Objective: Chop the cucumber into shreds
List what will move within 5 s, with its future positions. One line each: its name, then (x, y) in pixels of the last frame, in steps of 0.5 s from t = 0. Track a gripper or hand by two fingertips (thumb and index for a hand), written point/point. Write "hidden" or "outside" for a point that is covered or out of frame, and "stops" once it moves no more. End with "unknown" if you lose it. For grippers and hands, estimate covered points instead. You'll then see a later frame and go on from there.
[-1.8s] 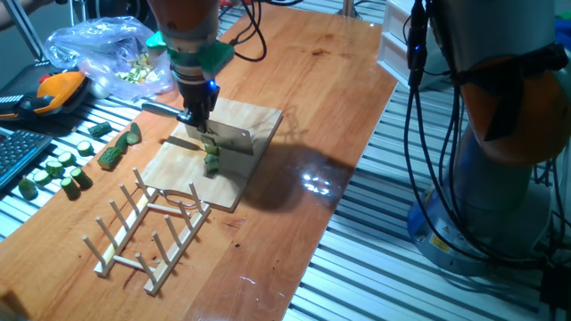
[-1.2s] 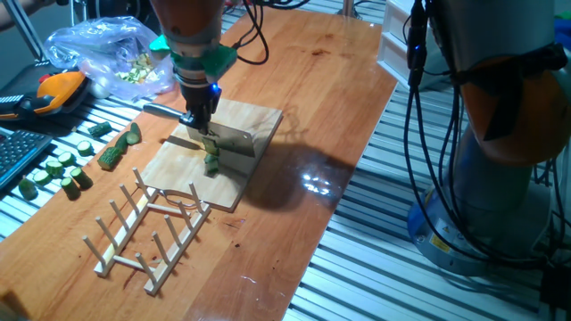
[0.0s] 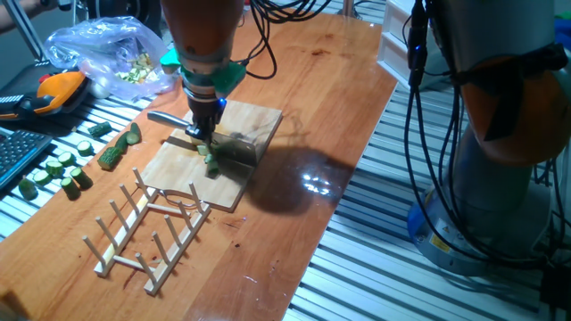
gripper: (205, 142)/(206, 142) (203, 136)/(203, 136) (202, 131)/(203, 130) (204, 131)/(204, 130) (205, 133)/(206, 133) (206, 138)/(207, 137) (207, 140)/(208, 139) (207, 141)/(208, 140) (204, 131)/(205, 130) stops

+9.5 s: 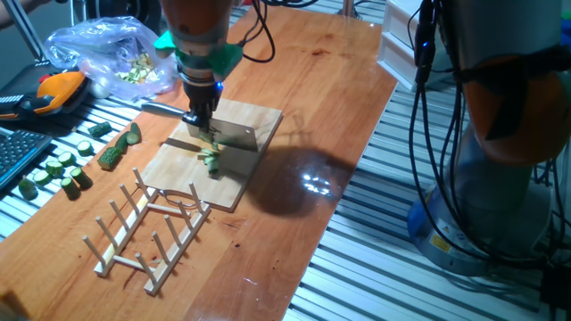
steel cleaver: (211, 131) (206, 124) (197, 118) (185, 113) (182, 112) (177, 118) (170, 126) (163, 141) (161, 151) (159, 164) (156, 169)
human hand: outside outside (27, 111)/(37, 100) (125, 121)/(146, 109) (120, 130)/(132, 125) outside outside outside outside outside outside
gripper: (203, 130)/(203, 129) (198, 123)/(198, 122) (190, 116)/(190, 116) (174, 108)/(175, 107) (174, 108)/(174, 108) (167, 113)/(168, 112) (161, 123)/(162, 123) (156, 137)/(156, 136) (152, 150)/(153, 149) (149, 159)/(150, 158) (147, 166)/(148, 165)

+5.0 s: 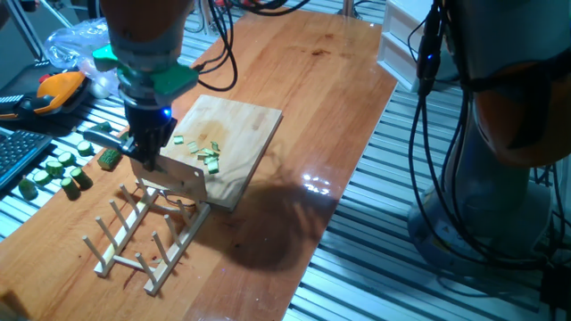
steel cleaver: (156, 169) (153, 182) (153, 187) (153, 189) (153, 190) (154, 191) (155, 196) stops
gripper: (147, 166)/(148, 165) (144, 177)/(145, 177) (143, 185)/(144, 185) (143, 188)/(144, 187) (145, 189)/(146, 188) (149, 190)/(149, 189) (147, 193)/(152, 187) (148, 186)/(158, 176) (150, 163)/(158, 154) (159, 134)/(159, 134) (169, 115)/(169, 115)

